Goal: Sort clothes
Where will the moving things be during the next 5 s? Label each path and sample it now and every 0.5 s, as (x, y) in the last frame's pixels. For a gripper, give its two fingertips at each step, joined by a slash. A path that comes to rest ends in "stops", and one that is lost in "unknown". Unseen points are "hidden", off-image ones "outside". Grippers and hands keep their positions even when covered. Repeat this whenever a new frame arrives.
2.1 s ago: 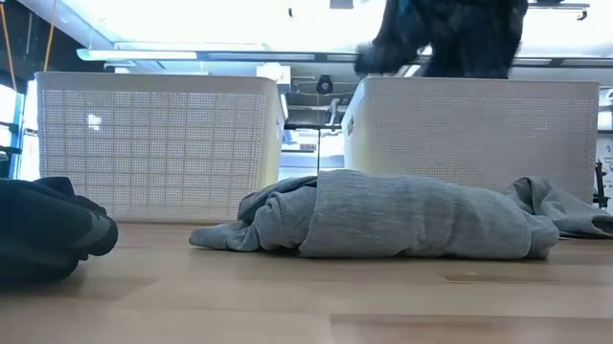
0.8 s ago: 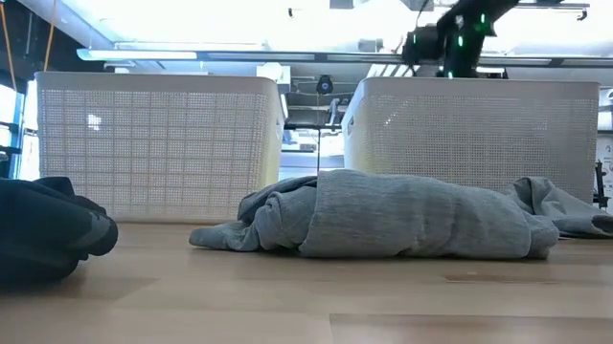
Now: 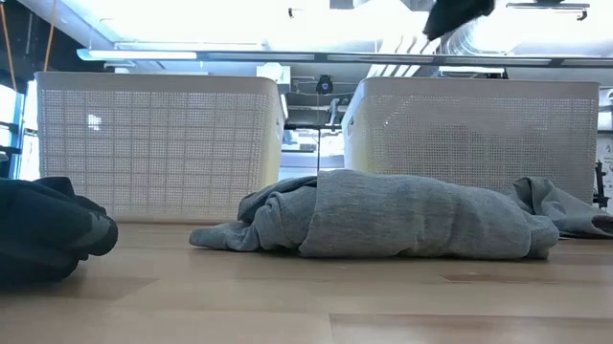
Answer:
gray garment with white label: (554, 210) (554, 210) (550, 211) (468, 166) (401, 126) (394, 110) (380, 105) (337, 96) hidden hidden hidden
robot's left gripper: outside outside outside (238, 17)/(236, 18) (346, 20)/(352, 20) (381, 110)/(378, 104) (394, 100)/(394, 99) (321, 46)/(321, 46) (252, 8)/(252, 8) (204, 110)/(204, 110) (207, 154)/(213, 154)
robot's right gripper: (425, 34)/(431, 40) (536, 122)/(540, 130) (584, 242)/(597, 241) (462, 150)/(462, 152) (409, 60)/(409, 61) (406, 4)/(405, 5) (402, 9)/(400, 14) (424, 52)/(425, 66) (424, 98)/(427, 109) (421, 105)/(425, 115) (427, 102)/(429, 114)

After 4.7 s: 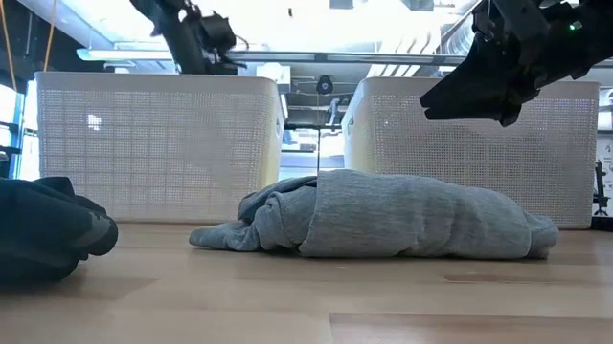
charcoal garment: hidden hidden hidden hidden hidden hidden (574, 192) (450, 100) (430, 37) (435, 76) hidden
rolled heather gray garment: (385, 218) (385, 218) (385, 218) (385, 218) (385, 218) (385, 218) (367, 218) (296, 217) stops
robot's left gripper: (216, 134)/(217, 134) (216, 129)/(223, 129) (244, 29)/(245, 22) (238, 15)/(232, 7) (234, 16)/(227, 10) (234, 19)/(229, 14) (231, 26)/(226, 21) (228, 20)/(222, 13) stops
robot's right gripper: (421, 104)/(425, 115) (433, 100)/(433, 112) (410, 93)/(406, 103) (483, 70)/(467, 85) outside outside (588, 231)/(588, 232) (463, 13)/(463, 13) outside (431, 90)/(431, 90) (433, 184)/(439, 182)

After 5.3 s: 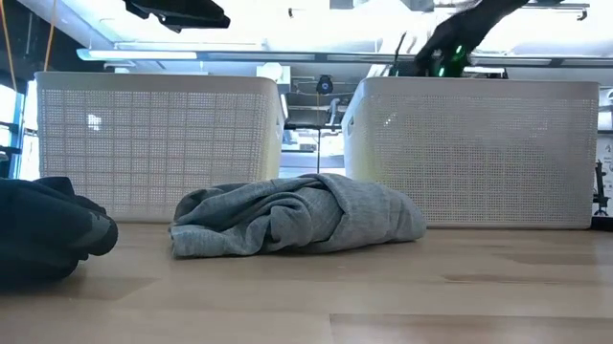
black garment with pale label: (46, 229) (46, 229) (46, 229) (46, 229) (84, 212) (148, 183) (206, 151) (240, 107) (259, 88) (317, 50) (411, 35)
robot's left gripper: (229, 22)/(222, 15) (232, 12)/(226, 4) outside (46, 70)/outside outside (85, 252)/(80, 254) (239, 35)/(239, 35) (277, 19)/(277, 19) (286, 6)/(286, 6) outside outside
robot's right gripper: (434, 176)/(442, 173) (415, 60)/(424, 63) outside/(377, 3) (354, 37)/(356, 45) (354, 8)/(356, 17) outside outside (261, 40)/(266, 71) (255, 97)/(256, 98) outside outside

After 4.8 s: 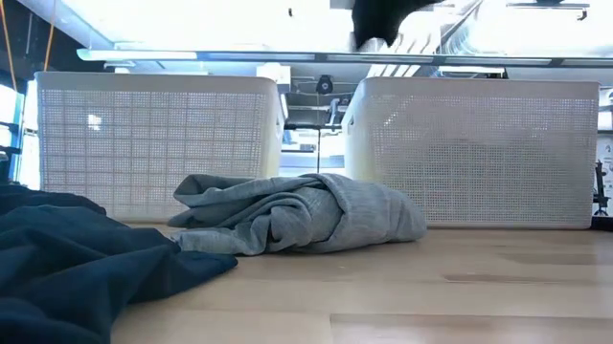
black garment with pale label: (385, 10) (450, 73) hidden hidden hidden hidden hidden hidden hidden hidden hidden
navy Puma shirt: (77, 270) (77, 270) (77, 270) (77, 270) (77, 270) (77, 270) (77, 270) (91, 210) (158, 134) (165, 137) (236, 89)
robot's left gripper: outside outside (191, 0)/outside (182, 30)/(168, 27) (135, 4)/outside (47, 74)/outside outside (10, 236)/(5, 237) outside outside outside
robot's right gripper: outside (459, 30)/(459, 30) (471, 137)/(472, 137) (472, 172)/(480, 168) (439, 83)/(452, 83) (384, 11)/(387, 32) outside outside/(396, 16) outside (222, 70)/(236, 80) (257, 65)/(258, 66)

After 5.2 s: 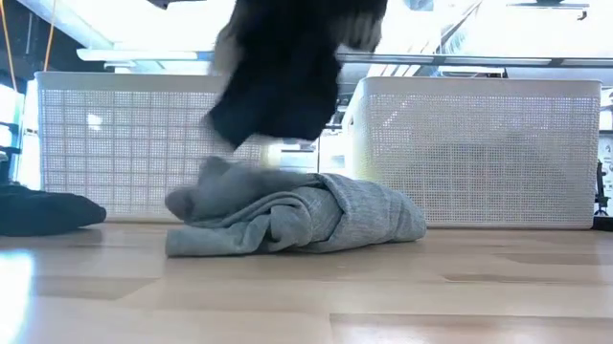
navy Puma shirt: (285, 57) (375, 79) (465, 100) hidden hidden hidden hidden hidden hidden hidden hidden
small black garment: hidden hidden hidden hidden hidden hidden hidden hidden hidden (216, 13) (379, 5)
robot's left gripper: outside (215, 30)/(203, 23) (219, 42)/(208, 37) (208, 58)/(196, 55) (205, 66)/(192, 63) (155, 65)/(119, 61) outside outside outside outside outside
robot's right gripper: (310, 3)/(310, 3) outside (458, 82)/(459, 82) (449, 168)/(451, 166) (443, 152)/(452, 148) (435, 51)/(448, 52) (376, 19)/(386, 28) outside outside outside outside

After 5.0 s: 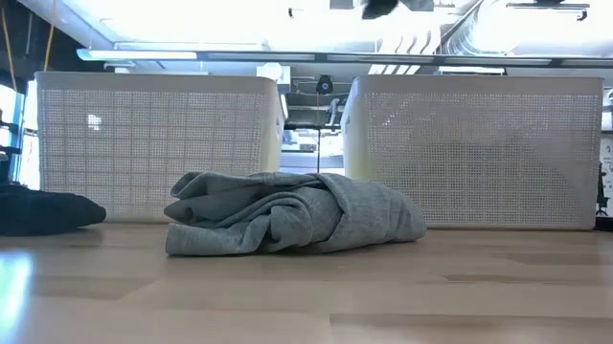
rolled heather gray garment: (292, 214) (292, 214) (292, 214) (292, 214) (292, 214) (292, 214) (292, 214) (279, 213) (259, 176) (235, 114) (211, 53)
robot's left gripper: outside (425, 70)/(425, 70) (415, 115)/(422, 116) (395, 41)/(399, 37) (416, 59)/(416, 56) (359, 103)/(359, 103) (347, 160)/(351, 158) (290, 238)/(285, 242) (319, 141)/(319, 140) outside outside

